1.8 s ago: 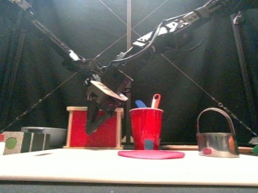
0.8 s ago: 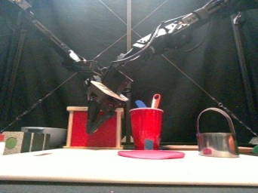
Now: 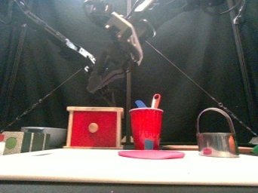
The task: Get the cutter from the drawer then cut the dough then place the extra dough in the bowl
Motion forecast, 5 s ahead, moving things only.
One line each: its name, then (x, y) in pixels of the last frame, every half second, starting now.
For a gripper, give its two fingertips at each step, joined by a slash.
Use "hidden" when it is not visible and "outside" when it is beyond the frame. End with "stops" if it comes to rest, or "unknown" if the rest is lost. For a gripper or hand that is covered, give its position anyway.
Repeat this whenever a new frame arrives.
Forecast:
round metal cutter with handle: (218, 137) (218, 137) (218, 137) (218, 137) (218, 137) (218, 137) (217, 136) (208, 132) (172, 120) (157, 125) (154, 131)
robot's left gripper: (114, 106)/(114, 105) (128, 90)/(128, 89) (127, 72)/(129, 70) (122, 84)/(124, 80) (124, 80)/(124, 73) (120, 90)/(119, 85) (112, 100)/(111, 95) (105, 102)/(104, 98) (101, 103)/(100, 99) (93, 108)/(92, 104) (84, 110)/(83, 106)
robot's right gripper: (93, 82)/(94, 83) (147, 69)/(147, 70) (183, 66)/(182, 67) (196, 70)/(194, 76) (216, 81)/(209, 94) (212, 102)/(206, 109) (209, 106)/(205, 111) (202, 105)/(201, 108) (169, 86)/(168, 91) (152, 97)/(151, 100) (149, 104)/(149, 107)

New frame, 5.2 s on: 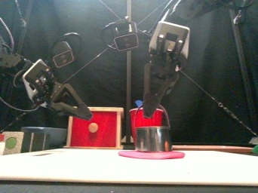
robot's left gripper: (84, 110)/(83, 106) (84, 110)/(83, 106) (84, 110)/(83, 106) (83, 112)/(82, 108) (83, 112)/(82, 109) (99, 96)/(97, 91) (114, 82)/(113, 76) (121, 80)/(119, 67) (127, 93)/(127, 83) (126, 94)/(125, 84) (126, 94)/(124, 84)
robot's right gripper: (147, 104)/(147, 107) (144, 102)/(145, 105) (147, 102)/(148, 106) (147, 104)/(147, 108) (142, 99)/(143, 108) (137, 80)/(137, 95) (159, 36)/(151, 56) (174, 47)/(164, 66) (174, 85)/(164, 100) (171, 94)/(164, 108) (173, 83)/(166, 97)

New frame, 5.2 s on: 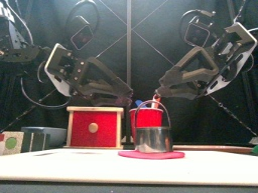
robot's left gripper: (121, 94)/(118, 84) (114, 92)/(107, 83) (127, 96)/(119, 90) (130, 106)/(121, 100) (132, 110)/(125, 106) (131, 114)/(125, 110) (130, 116)/(126, 113) (128, 122)/(124, 120) (125, 129)/(121, 126) (125, 130)/(120, 128) (123, 134)/(119, 133)
robot's right gripper: (169, 72)/(163, 89) (165, 76)/(159, 94) (167, 95)/(163, 110) (164, 101)/(164, 117) (163, 98)/(163, 114) (168, 106)/(167, 114) (171, 110)/(169, 117) (174, 116)/(172, 122) (178, 124)/(175, 130) (184, 132)/(181, 137) (185, 134)/(182, 139)

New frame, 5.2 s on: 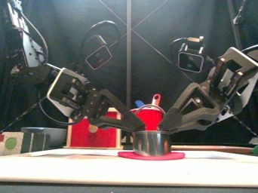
round metal cutter with handle: (152, 136) (152, 136) (151, 136) (151, 136) (151, 136) (151, 137) (150, 137) (149, 137) (147, 136) stops
robot's left gripper: (123, 136)/(118, 135) (122, 138)/(118, 137) (122, 139)/(118, 138) (122, 141)/(118, 140) (121, 143)/(117, 142) (121, 143)/(117, 143) (120, 145)/(116, 145) (120, 146)/(116, 145) (121, 141)/(117, 140) (123, 138)/(116, 136) (125, 125)/(118, 120)
robot's right gripper: (185, 134)/(182, 139) (191, 143)/(188, 147) (187, 144)/(185, 148) (186, 145)/(185, 149) (187, 148)/(186, 151) (187, 150)/(186, 153) (188, 150)/(186, 154) (185, 148)/(183, 152) (183, 147)/(182, 151) (179, 137)/(177, 146) (174, 129)/(172, 140)

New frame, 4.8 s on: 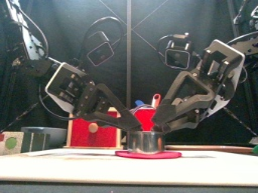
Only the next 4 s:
round metal cutter with handle: (146, 135) (150, 134) (152, 135) stops
robot's left gripper: (125, 128)/(118, 123) (127, 114)/(120, 108) (124, 111)/(117, 104) (120, 126)/(113, 123) (120, 131)/(116, 130) (122, 136)/(118, 136) (121, 137)/(118, 136) stops
robot's right gripper: (175, 131)/(173, 142) (173, 122)/(170, 134) (160, 104)/(156, 119) (153, 101)/(149, 115) (154, 101)/(150, 115) (153, 101)/(150, 115) (153, 105)/(151, 115) (153, 104)/(151, 115) (151, 106)/(150, 110)

